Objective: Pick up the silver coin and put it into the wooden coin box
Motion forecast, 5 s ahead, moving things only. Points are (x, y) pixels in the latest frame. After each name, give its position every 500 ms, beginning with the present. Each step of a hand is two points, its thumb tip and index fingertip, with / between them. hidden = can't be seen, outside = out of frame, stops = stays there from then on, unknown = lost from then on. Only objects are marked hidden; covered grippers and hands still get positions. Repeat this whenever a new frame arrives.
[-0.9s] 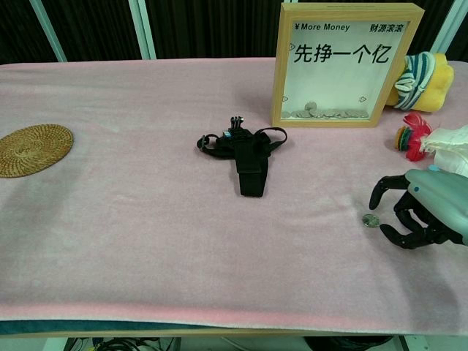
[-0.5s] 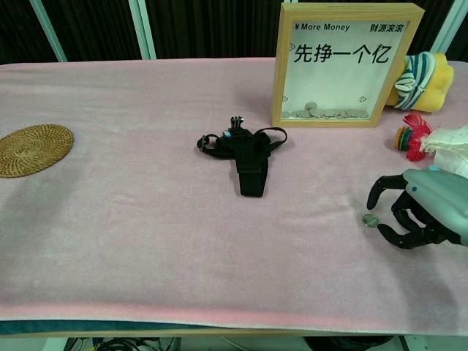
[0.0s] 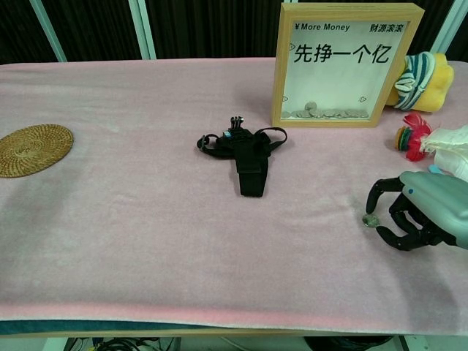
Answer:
silver coin: (371, 221) (371, 221) (371, 221) (371, 221) (371, 222) (373, 222) (375, 213) (376, 190) (393, 97) hidden hidden
right robot hand: (377, 227)/(369, 212) (378, 230)/(370, 215) (377, 227)/(369, 214) (377, 231)/(368, 219) (376, 229)/(368, 220) (372, 227)/(368, 222) (371, 217)/(373, 212) (371, 195)/(373, 190) (386, 101)/(389, 95) outside outside

